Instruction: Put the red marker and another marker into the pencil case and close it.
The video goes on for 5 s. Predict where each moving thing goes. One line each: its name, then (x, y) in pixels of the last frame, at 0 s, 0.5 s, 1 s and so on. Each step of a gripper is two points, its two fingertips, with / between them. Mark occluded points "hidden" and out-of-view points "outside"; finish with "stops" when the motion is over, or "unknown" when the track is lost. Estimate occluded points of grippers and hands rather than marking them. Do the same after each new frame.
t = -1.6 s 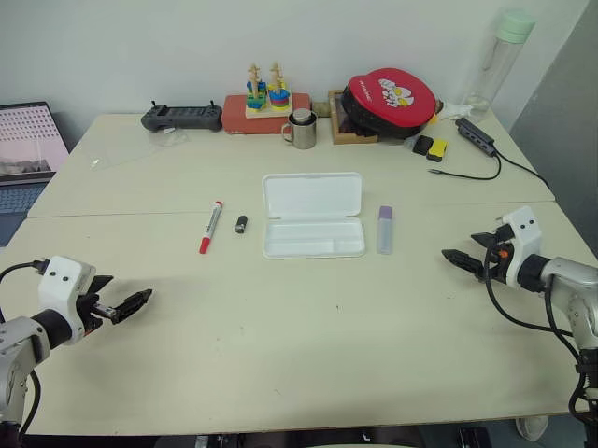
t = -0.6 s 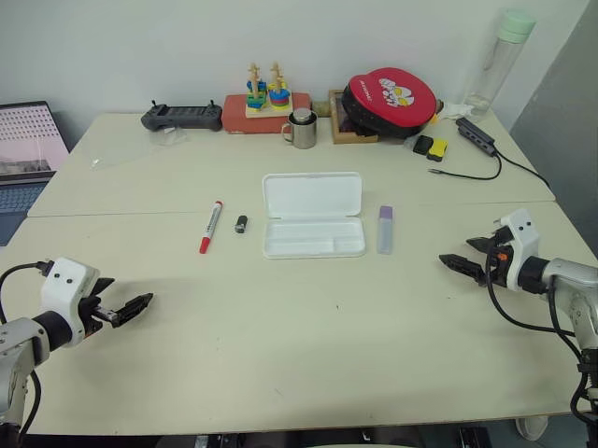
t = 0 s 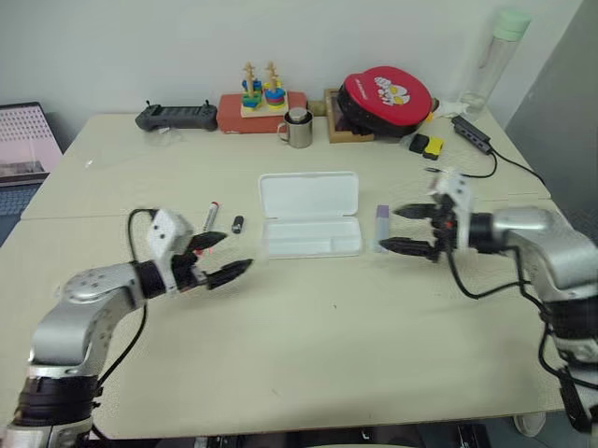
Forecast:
white plastic pencil case: (310, 215) (312, 215) (313, 216) (313, 225) (303, 245) (292, 265) stops
red and white marker: (207, 228) (207, 228) (207, 228) (206, 228) (206, 228) (206, 228) (212, 227) (219, 227) (209, 218) (188, 198) (174, 189)
left gripper: (228, 234)/(253, 260) (250, 234)/(273, 264) (272, 234)/(294, 267) (271, 230)/(294, 262) (247, 218)/(273, 246) (222, 207)/(253, 231) (192, 206)/(223, 216) (186, 231)/(213, 234) (176, 228)/(194, 229) (171, 209)/(195, 209) (160, 200)/(196, 203)
right gripper: (392, 212)/(378, 243) (368, 229)/(359, 250) (344, 245)/(340, 257) (330, 261)/(329, 271) (323, 277)/(324, 298) (315, 294)/(318, 325) (305, 242)/(300, 281) (300, 197)/(287, 238) (300, 184)/(284, 224) stops

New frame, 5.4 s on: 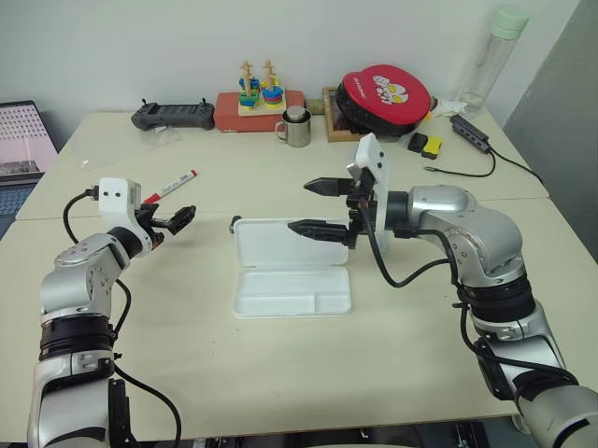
white plastic pencil case: (292, 268) (292, 268) (292, 268) (292, 268) (292, 268) (292, 268) (292, 268) (294, 266) (295, 266) (297, 265) (301, 256)
red and white marker: (170, 188) (178, 193) (183, 199) (194, 206) (199, 212) (201, 212) (198, 206) (245, 200) (290, 272) (292, 277) (294, 266)
left gripper: (159, 204)/(195, 207) (157, 209)/(193, 212) (155, 206)/(192, 209) (157, 207)/(192, 210) (175, 218)/(203, 221) (186, 217)/(202, 220) (191, 217)/(199, 218) (234, 205)/(239, 211) (278, 256)/(282, 273) (292, 239)/(299, 270) (313, 207)/(328, 244)
right gripper: (304, 186)/(287, 225) (304, 187)/(287, 225) (305, 189)/(288, 227) (306, 188)/(290, 226) (310, 188)/(292, 225) (314, 185)/(296, 222) (320, 179)/(302, 215) (333, 183)/(319, 227) (340, 216)/(331, 263) (369, 209)/(349, 242) (396, 214)/(366, 232)

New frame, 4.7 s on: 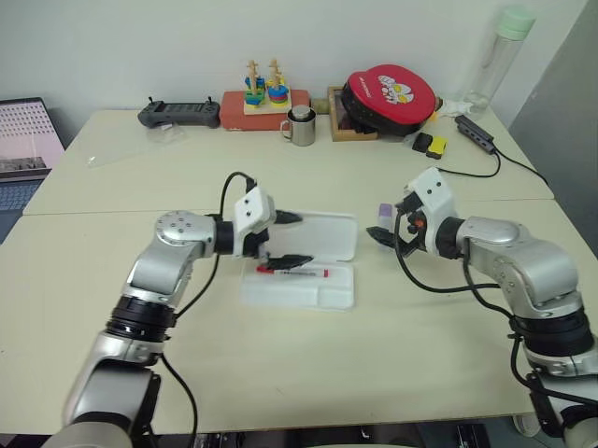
white plastic pencil case: (300, 260) (302, 253) (303, 248) (301, 245) (293, 245) (296, 246) (299, 250) (300, 255) stops
red and white marker: (292, 272) (295, 263) (297, 256) (297, 254) (290, 256) (293, 257) (293, 261) (292, 267) stops
translucent marker with purple cap: (385, 228) (384, 228) (383, 228) (384, 223) (365, 177) (309, 222) (276, 261) (277, 283) stops
left gripper: (304, 218)/(314, 258) (319, 200)/(338, 235) (324, 186)/(349, 221) (312, 184)/(336, 220) (271, 201)/(293, 234) (244, 226)/(266, 261) (229, 241)/(250, 276) (232, 238)/(252, 275) (211, 223)/(238, 251) (191, 208)/(224, 223) (215, 222)/(245, 234)
right gripper: (394, 205)/(366, 230) (397, 220)/(366, 233) (396, 231)/(369, 235) (390, 228)/(377, 231) (377, 189)/(364, 195) (322, 227)/(313, 235) (288, 262)/(282, 271) (286, 280)/(282, 290) (280, 260)/(272, 283) (269, 204)/(250, 245) (269, 151)/(240, 191)

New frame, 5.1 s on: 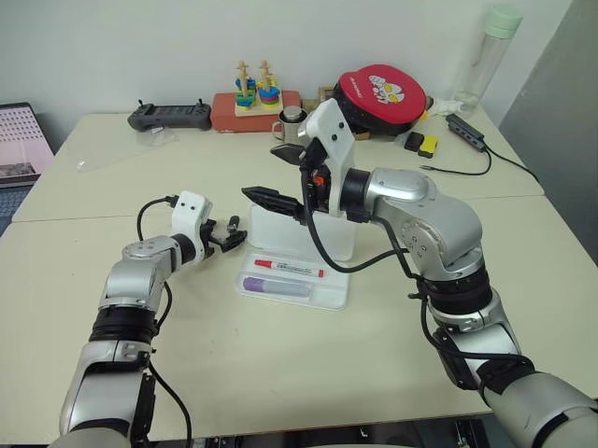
white plastic pencil case: (296, 256) (296, 256) (296, 256) (298, 261) (303, 266) (306, 266) (307, 266) (307, 266) (305, 264) (302, 262) (300, 264)
red and white marker: (289, 268) (290, 268) (290, 268) (291, 273) (295, 277) (298, 277) (299, 278) (300, 278) (298, 276) stops
translucent marker with purple cap: (277, 287) (277, 287) (277, 287) (278, 292) (283, 295) (286, 295) (286, 295) (287, 295) (285, 294) stops
small black eraser: (234, 224) (234, 224) (232, 221) (266, 202) (306, 245) (323, 286) (326, 295) (330, 304) stops
left gripper: (217, 221)/(247, 232) (227, 217)/(249, 226) (230, 216)/(241, 220) (267, 197)/(272, 201) (309, 240)/(313, 245) (328, 277)/(332, 289) (333, 273)/(339, 298) (337, 269)/(345, 308) (304, 242)/(319, 275) (263, 217)/(287, 244) (243, 207)/(270, 233)
right gripper: (270, 150)/(241, 189) (274, 150)/(245, 189) (281, 153)/(253, 193) (312, 184)/(293, 226) (344, 222)/(333, 265) (353, 234)/(343, 277) (353, 234)/(343, 278) (353, 235)/(343, 278) (356, 217)/(342, 250) (359, 194)/(341, 216) (353, 198)/(340, 211)

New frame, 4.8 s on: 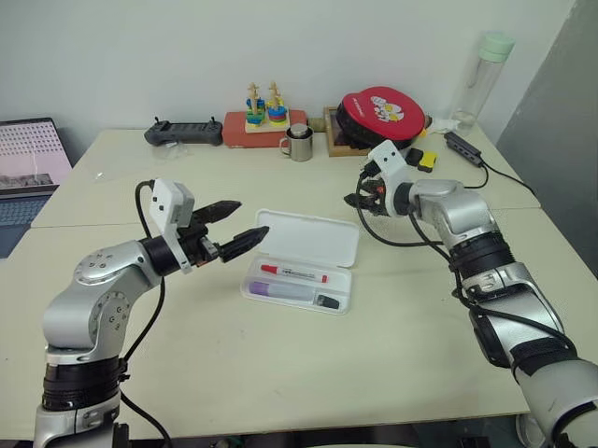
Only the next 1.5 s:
white plastic pencil case: (301, 261) (298, 269) (296, 277) (295, 283)
left gripper: (242, 203)/(270, 228) (244, 213)/(269, 240) (245, 223)/(269, 252) (238, 228)/(263, 254)
right gripper: (359, 185)/(344, 199) (345, 218)/(335, 229) (331, 251)/(326, 259) (319, 275)/(318, 281)

